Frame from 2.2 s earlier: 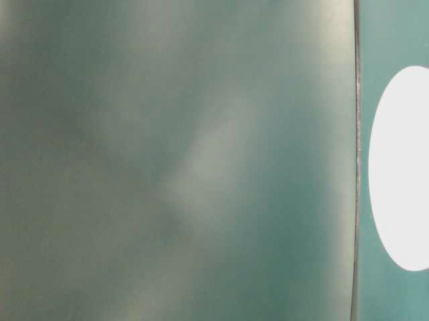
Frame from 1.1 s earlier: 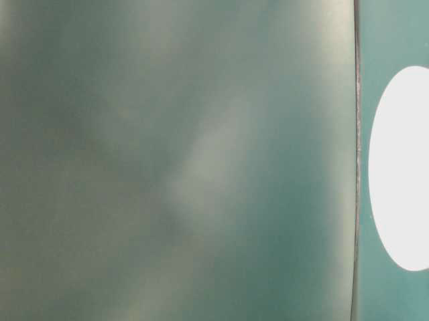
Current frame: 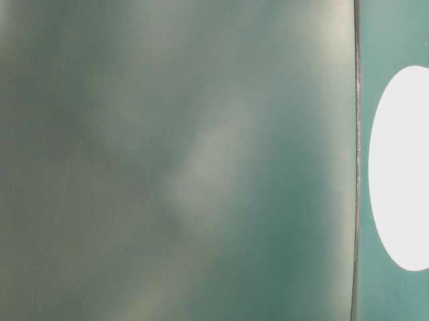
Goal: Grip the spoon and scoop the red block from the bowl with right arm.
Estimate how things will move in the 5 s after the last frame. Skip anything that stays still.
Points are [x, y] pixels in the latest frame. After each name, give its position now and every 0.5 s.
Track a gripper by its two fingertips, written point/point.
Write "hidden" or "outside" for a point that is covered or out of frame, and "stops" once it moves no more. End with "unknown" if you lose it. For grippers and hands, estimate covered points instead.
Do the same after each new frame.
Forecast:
red plastic spoon: hidden hidden hidden hidden hidden hidden hidden [408, 30] [386, 51] [358, 78] [330, 105]

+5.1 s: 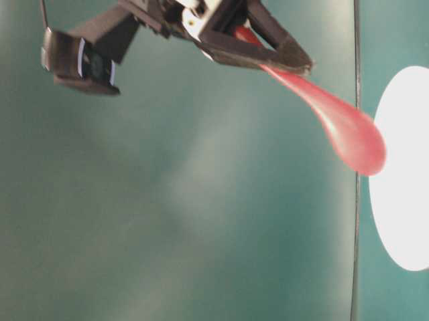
red plastic spoon: [324, 110] [335, 107] [342, 105] hidden hidden hidden hidden hidden hidden hidden hidden
black robot gripper: [312, 64]/[308, 73] [319, 64]/[314, 73] [323, 64]/[317, 74] outside outside outside outside outside outside outside outside

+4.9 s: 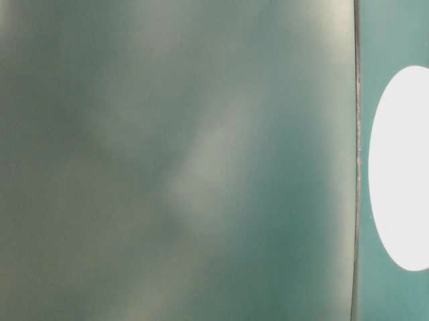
red plastic spoon: hidden hidden hidden hidden hidden hidden hidden hidden hidden [345, 91] [382, 93]
black robot gripper: outside outside outside outside outside outside outside outside outside [315, 53]/[311, 66] [355, 68]/[352, 80]

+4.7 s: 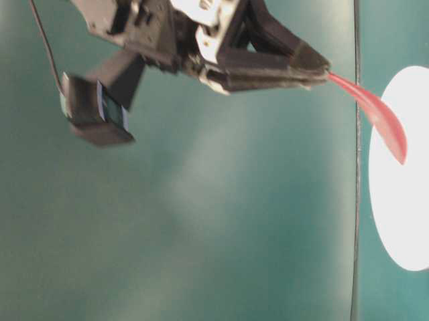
red plastic spoon: [361, 99] [393, 90] [409, 99] [402, 139] [393, 158] [385, 168] [377, 178] [371, 173] [351, 165] [327, 156] [291, 149]
small red-orange block: hidden hidden hidden [424, 217] [418, 220] [409, 224] [401, 228] [390, 228] [363, 220] [332, 209] [291, 201]
black robot gripper: [330, 67]/[326, 80] [368, 69]/[365, 81] [396, 84]/[392, 96] [390, 124]/[387, 132] [376, 140]/[374, 147] [363, 147]/[360, 154] [350, 154]/[346, 161] [347, 143]/[343, 150] [332, 131]/[326, 139] [313, 120]/[306, 128] [281, 110]/[272, 118]

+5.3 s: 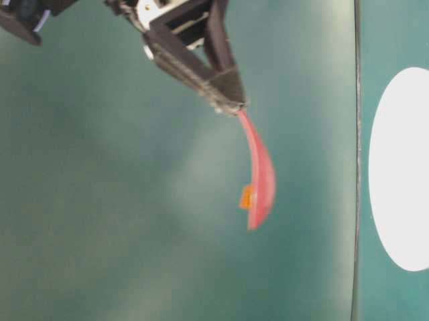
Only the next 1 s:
red plastic spoon: [255, 147] [230, 147] [229, 148]
small red-orange block: [251, 198] [229, 199] [229, 199]
black robot gripper: [244, 106]/[235, 114] [219, 106]/[209, 116] [219, 106]/[209, 116]

